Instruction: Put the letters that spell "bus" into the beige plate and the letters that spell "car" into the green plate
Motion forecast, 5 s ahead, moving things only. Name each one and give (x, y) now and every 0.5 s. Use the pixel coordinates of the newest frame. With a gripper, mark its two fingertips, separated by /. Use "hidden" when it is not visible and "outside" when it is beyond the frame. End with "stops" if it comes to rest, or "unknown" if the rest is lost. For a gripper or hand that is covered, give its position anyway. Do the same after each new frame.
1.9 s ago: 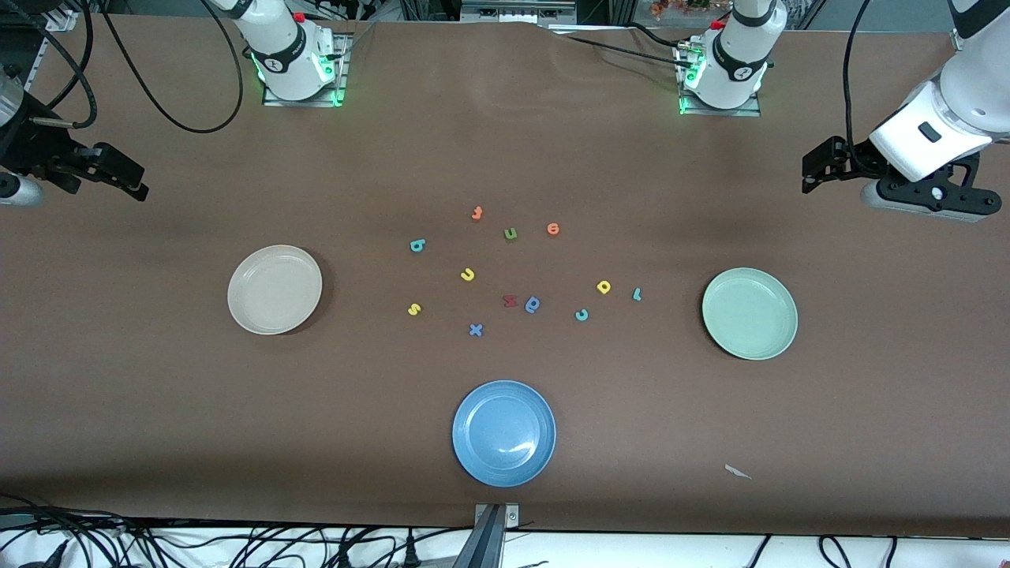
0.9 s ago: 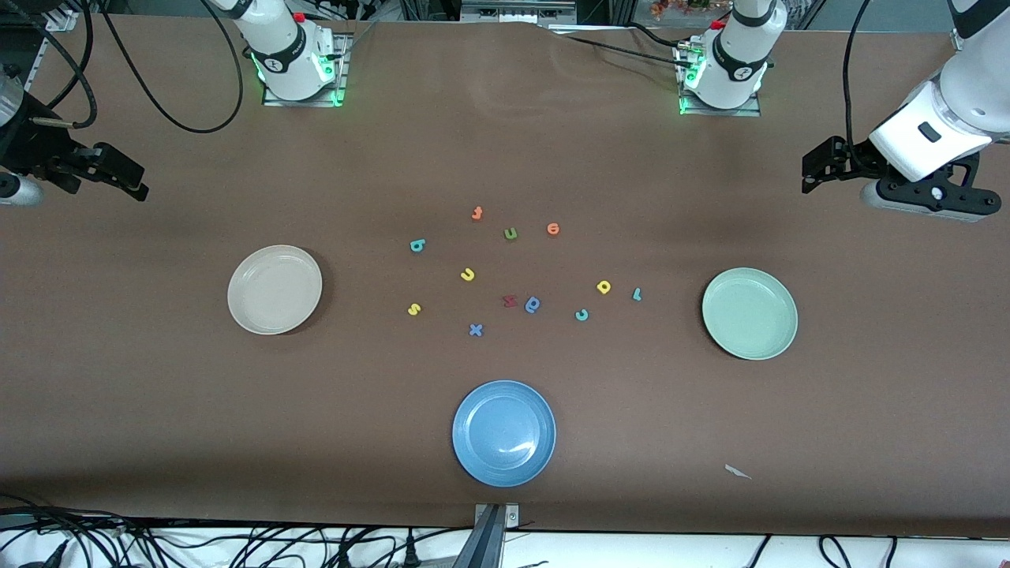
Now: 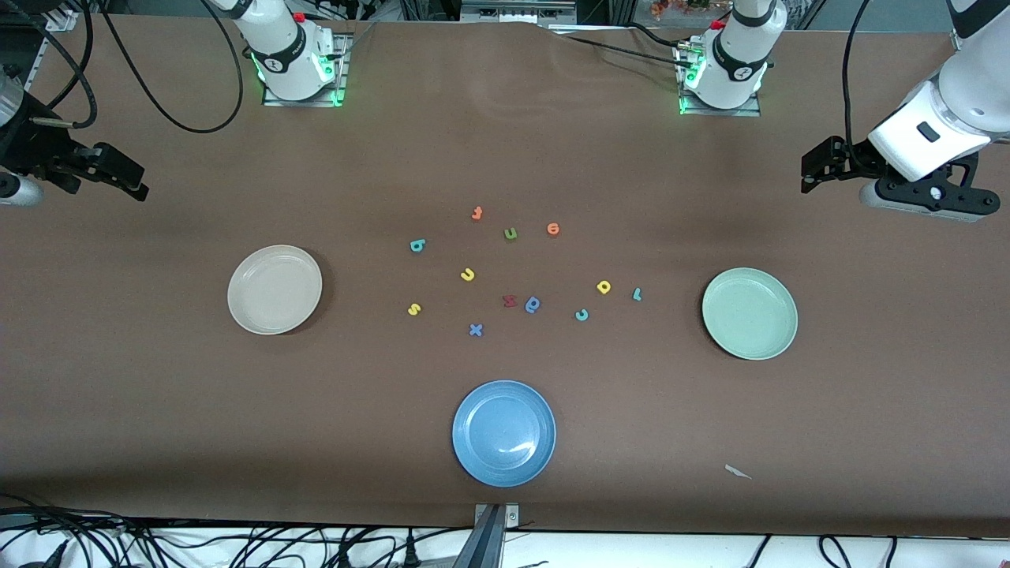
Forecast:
robot's left gripper: (805, 187)/(867, 197) (805, 187)/(867, 197) (805, 187)/(867, 197) (805, 187)/(867, 197) (800, 186)/(862, 197) (800, 186)/(862, 197) (800, 186)/(863, 197) (771, 190)/(831, 203) (690, 228)/(739, 248) (648, 277)/(677, 290) (633, 285)/(659, 296)
robot's right gripper: (82, 190)/(143, 196) (82, 190)/(143, 196) (82, 190)/(143, 196) (82, 190)/(143, 196) (82, 190)/(143, 197) (82, 190)/(143, 197) (82, 190)/(143, 197) (82, 190)/(143, 197) (82, 190)/(144, 197) (108, 202)/(167, 208) (182, 219)/(235, 227)

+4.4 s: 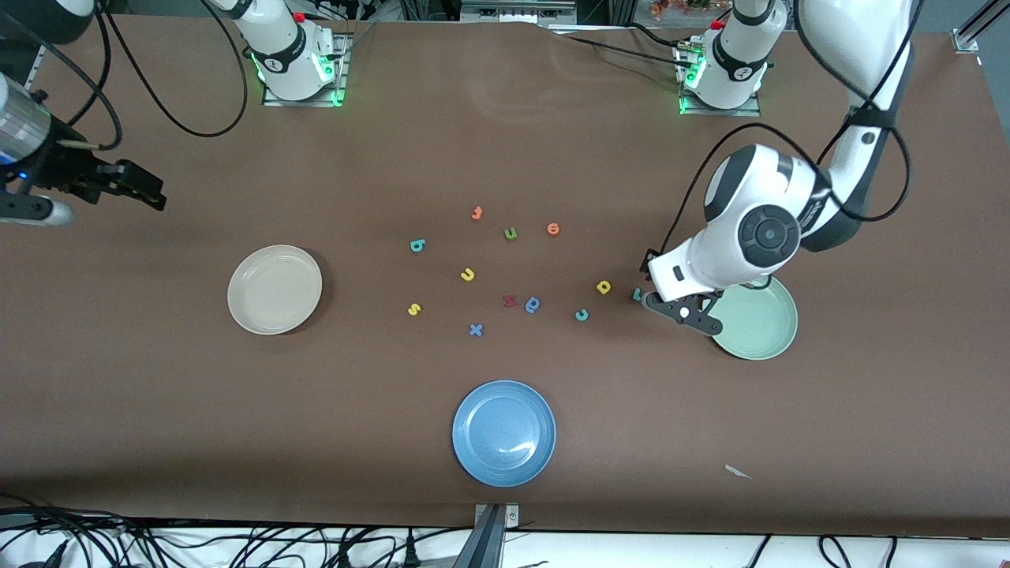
teal letter r: (636, 293) hidden hidden hidden hidden hidden hidden hidden hidden (742, 327) (742, 327)
robot's left gripper: (650, 274)/(681, 288) (634, 284)/(660, 296) (628, 284)/(653, 294) (624, 288)/(642, 295) (630, 292)/(640, 296) (630, 292)/(641, 296) (633, 294)/(637, 295) (671, 300)/(675, 301) (742, 314)/(751, 318) (665, 293)/(702, 309) (599, 274)/(637, 294)
robot's right gripper: (101, 199)/(161, 206) (172, 216)/(225, 223) (288, 229)/(334, 243) (349, 256)/(390, 269) (385, 294)/(422, 311) (384, 295)/(419, 314) (389, 297)/(423, 317) (400, 304)/(433, 322) (403, 302)/(433, 318) (402, 303)/(427, 316) (406, 305)/(423, 315)

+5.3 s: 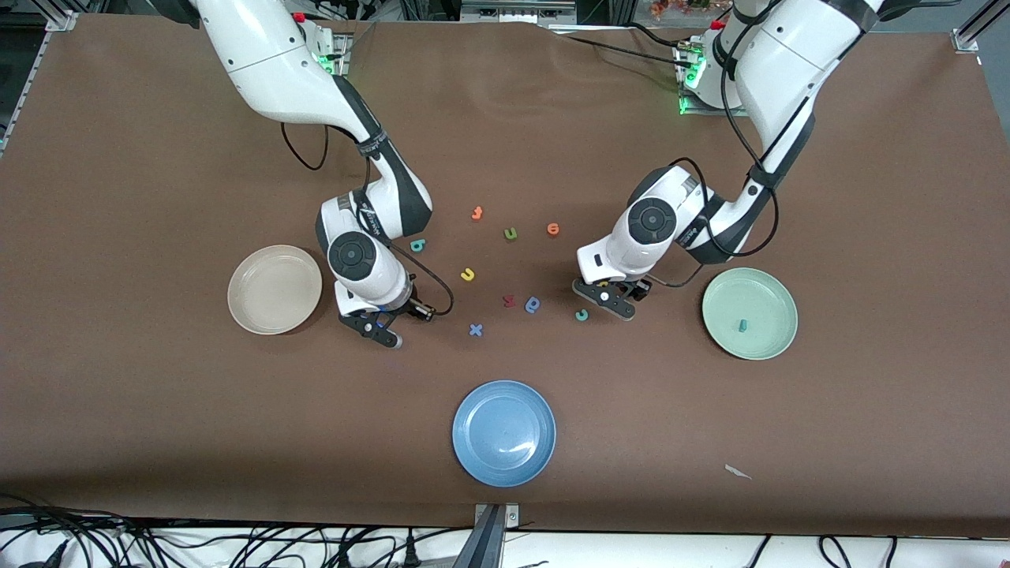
robot's left gripper: (592, 276)/(622, 293) (590, 278)/(610, 290) (603, 289)/(614, 295) (657, 296)/(669, 302) (717, 303)/(738, 316) (654, 288)/(689, 316) (595, 299)/(624, 329) (569, 300)/(593, 328) (575, 307)/(588, 323) (594, 312)/(600, 320) (686, 313)/(695, 320)
robot's right gripper: (404, 307)/(421, 316) (406, 310)/(417, 315) (404, 311)/(412, 315) (320, 297)/(330, 299) (259, 283)/(268, 283) (255, 277)/(292, 279) (332, 262)/(369, 275) (382, 252)/(415, 268) (392, 247)/(425, 264) (399, 244)/(429, 261) (405, 245)/(427, 257)

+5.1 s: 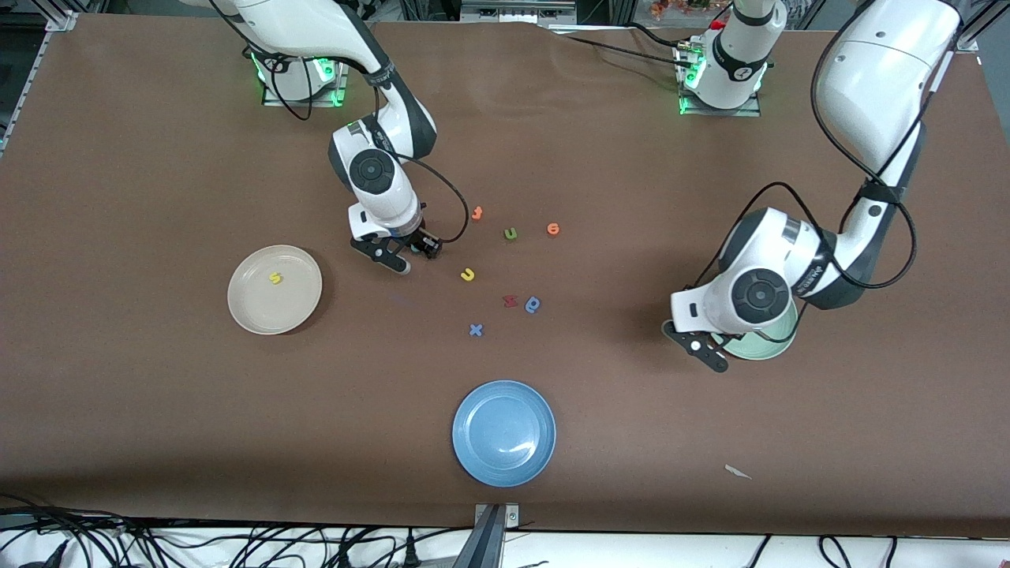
robot's left gripper: (698, 312)/(707, 318) (733, 300)/(743, 307) (725, 289)/(758, 315) (723, 259)/(771, 285) (767, 226)/(828, 244) (777, 204)/(841, 217) (794, 198)/(856, 208) (802, 193)/(866, 202) (818, 199)/(882, 206) stops
robot's right gripper: (407, 244)/(428, 255) (413, 247)/(425, 253) (413, 248)/(424, 253) (358, 262)/(370, 266) (281, 263)/(295, 264) (257, 269)/(289, 271) (311, 269)/(353, 278) (390, 269)/(426, 286) (425, 269)/(458, 291) (444, 267)/(475, 290) (453, 262)/(482, 285)

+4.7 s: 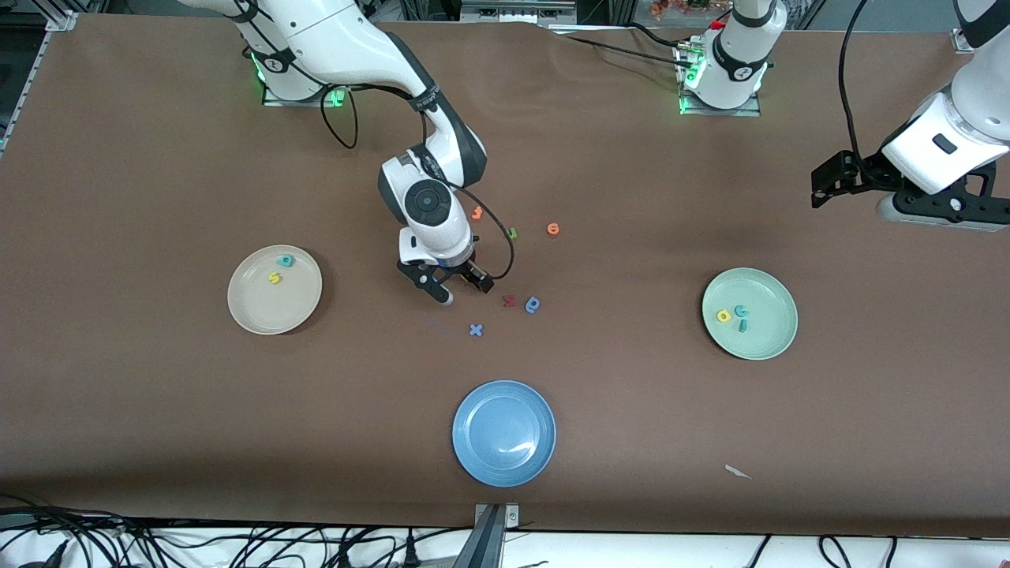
yellow letter u: hidden hidden (467, 275) (462, 279) hidden (336, 286) (308, 287) (279, 288) stops
robot's right gripper: (449, 264)/(479, 287) (454, 264)/(481, 285) (461, 271)/(474, 281) (463, 274)/(471, 281) (422, 287)/(432, 293) (336, 283)/(348, 286) (266, 271)/(279, 271) (247, 271)/(288, 273) (232, 250)/(279, 255) (209, 232)/(257, 239) (138, 201)/(193, 208)

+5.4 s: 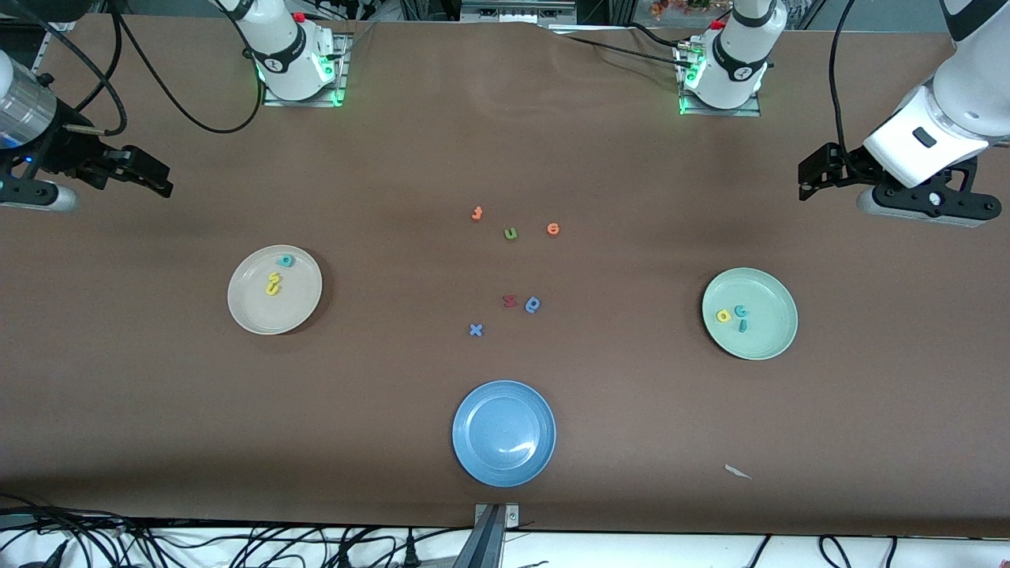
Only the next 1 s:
robot's right gripper: (108, 186)/(167, 193) (95, 193)/(155, 201) (86, 192)/(147, 198)

